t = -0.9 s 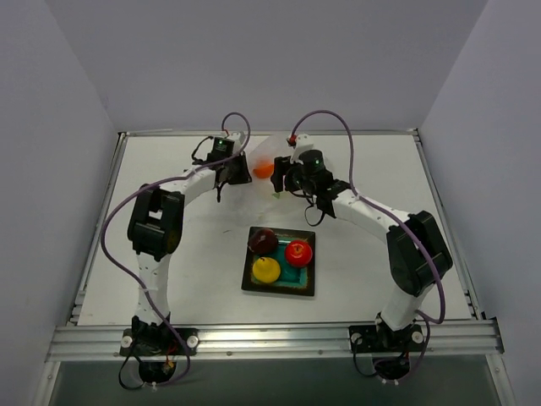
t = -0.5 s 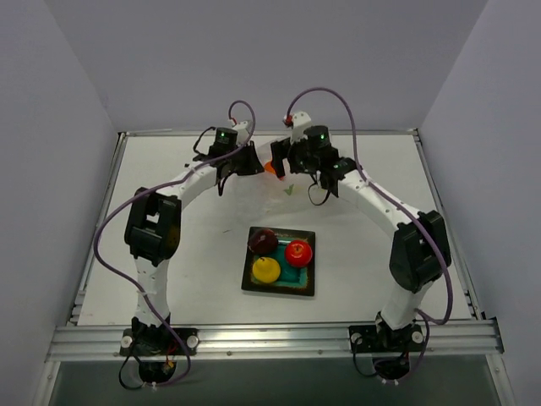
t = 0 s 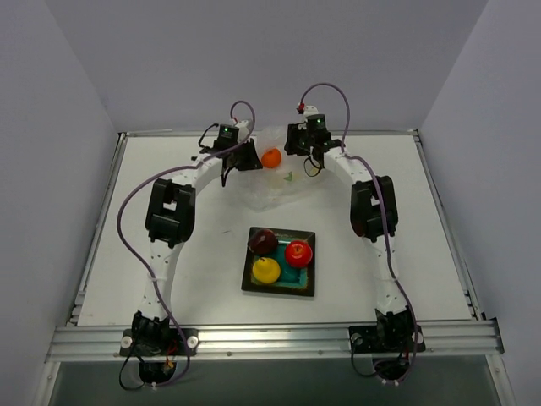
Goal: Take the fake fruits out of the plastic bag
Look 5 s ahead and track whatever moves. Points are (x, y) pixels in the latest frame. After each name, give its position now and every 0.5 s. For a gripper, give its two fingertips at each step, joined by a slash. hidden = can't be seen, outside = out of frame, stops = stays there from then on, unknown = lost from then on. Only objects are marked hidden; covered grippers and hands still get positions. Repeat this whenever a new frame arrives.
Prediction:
fake orange: (271, 158) (264, 152) (280, 168) (283, 166) (282, 165) (281, 166) (281, 172) (274, 236) (287, 279) stops
clear plastic bag: (275, 170) (265, 166) (280, 180) (288, 177) (291, 174) (288, 173) (287, 166) (287, 162) stops
robot's left gripper: (263, 166)/(263, 166) (255, 163)/(255, 163) (269, 180)/(269, 180) (276, 168)/(276, 168) (275, 170)/(275, 170) (270, 173)/(270, 173) (266, 162)/(266, 162) (253, 162)/(267, 157) (235, 152)/(257, 144) (227, 187)/(250, 181) (210, 195)/(236, 193)
robot's right gripper: (284, 146)/(293, 146) (284, 162)/(290, 162) (294, 160)/(310, 160) (281, 177)/(294, 176) (271, 164)/(294, 162) (270, 164)/(287, 162) (268, 166)/(284, 164) (260, 245)/(278, 236) (277, 289)/(297, 282) (280, 282)/(300, 277) (274, 285)/(301, 277)

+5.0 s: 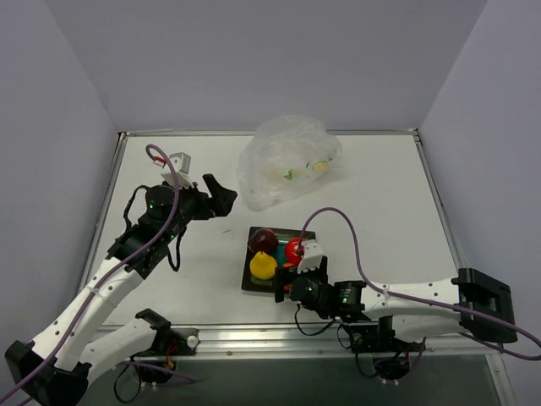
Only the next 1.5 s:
robot's left gripper: (210, 195)/(236, 193) (189, 203)/(218, 208) (186, 200)/(215, 206) unknown
robot's right gripper: (274, 285)/(301, 277) (289, 258)/(317, 249) (344, 218)/(375, 216) unknown

